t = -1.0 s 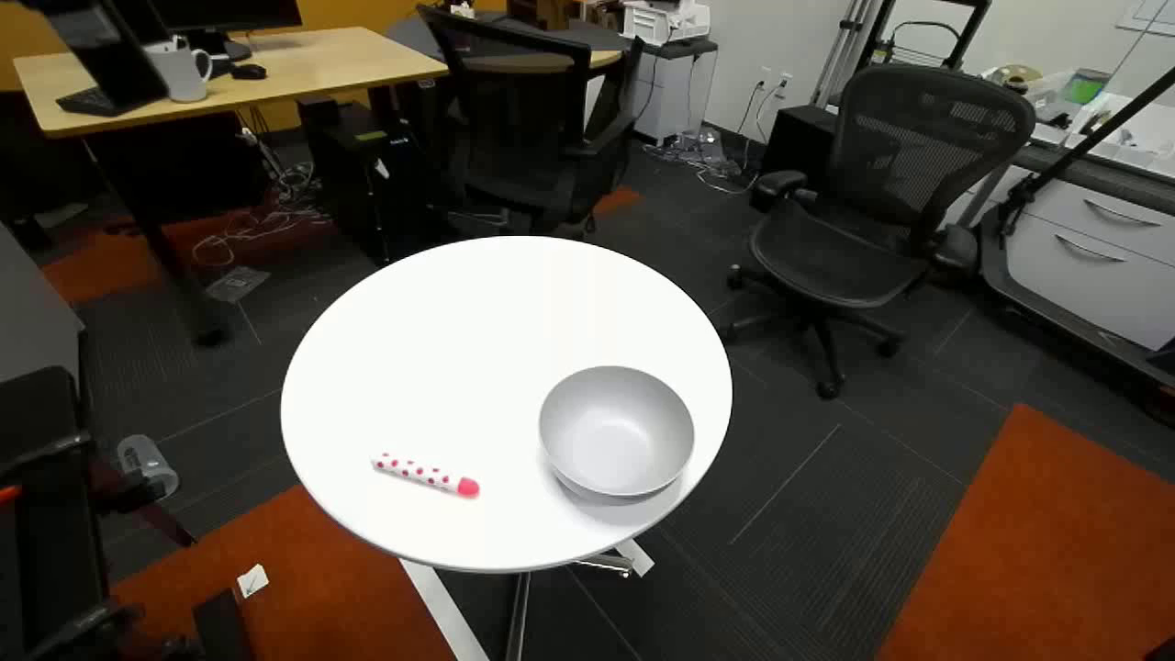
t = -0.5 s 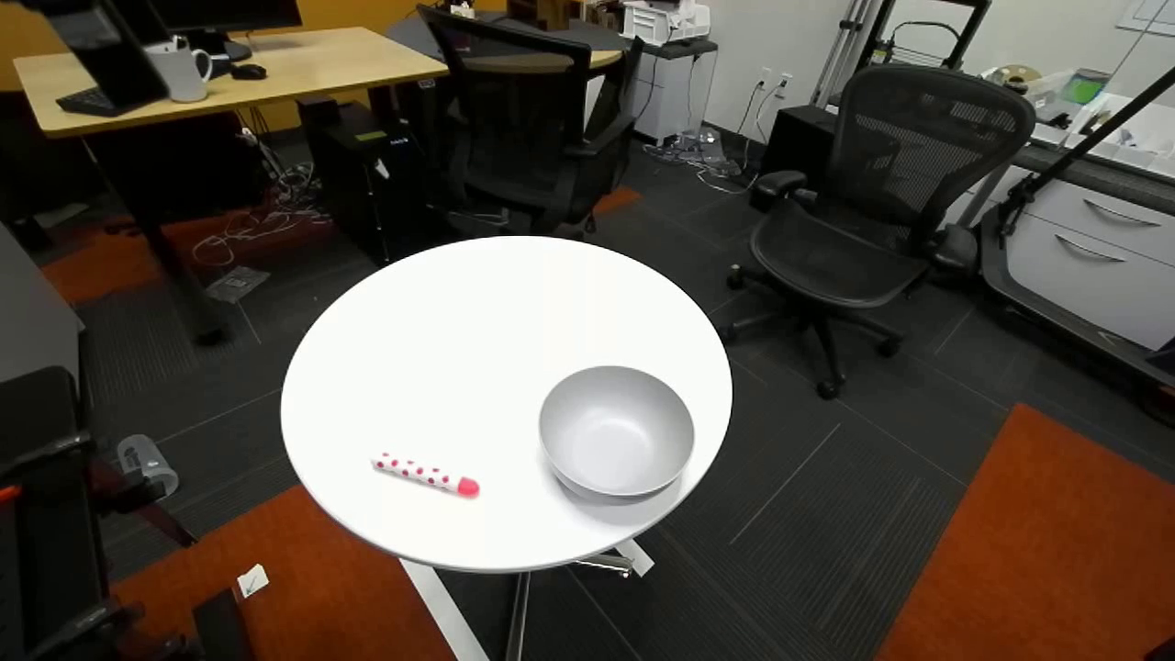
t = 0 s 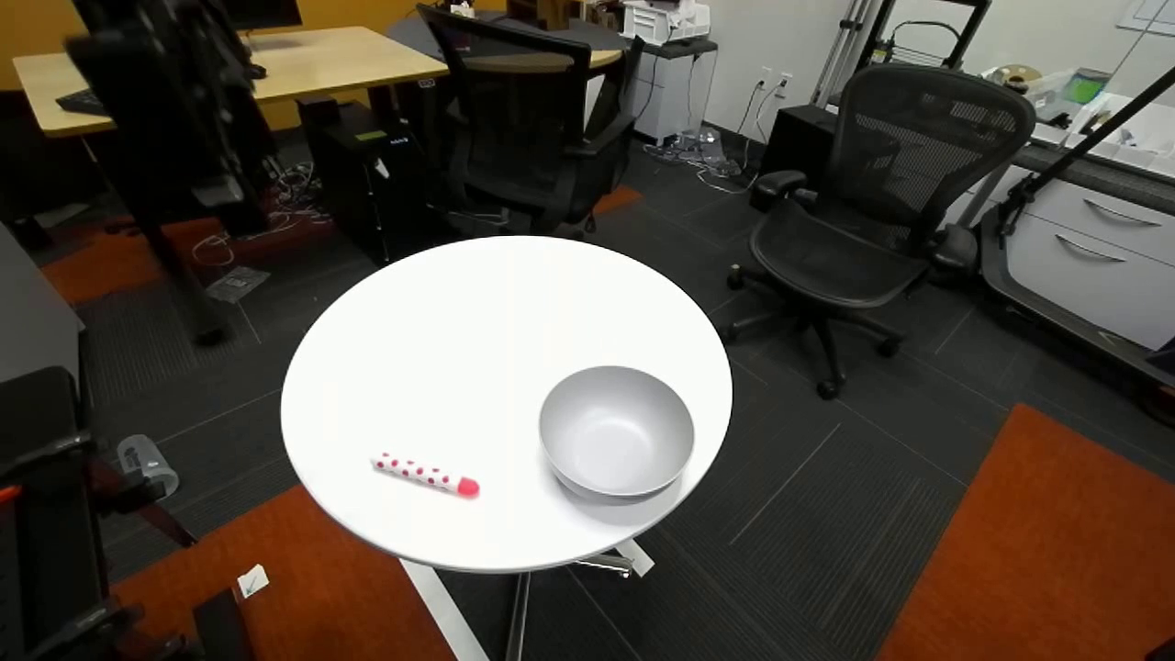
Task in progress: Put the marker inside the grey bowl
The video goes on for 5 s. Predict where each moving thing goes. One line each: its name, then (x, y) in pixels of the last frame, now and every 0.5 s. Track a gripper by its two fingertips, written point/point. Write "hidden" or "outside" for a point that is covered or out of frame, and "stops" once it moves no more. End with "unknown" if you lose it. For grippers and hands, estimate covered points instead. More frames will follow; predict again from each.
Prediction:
white marker with pink dots and pink cap: (426, 476) (426, 476) (426, 476) (426, 476) (426, 476) (426, 476) (428, 469) (452, 439) (536, 392) (604, 363) (601, 407)
gripper: (262, 223)/(266, 154) (342, 361)/(363, 286) (380, 431)/(407, 356) (398, 469)/(428, 398) (407, 491)/(439, 423) (419, 504)/(446, 447) (439, 484)/(447, 467) (457, 444)/(461, 430) (538, 379)/(538, 366) (630, 366)/(629, 352) (657, 399)/(656, 385)

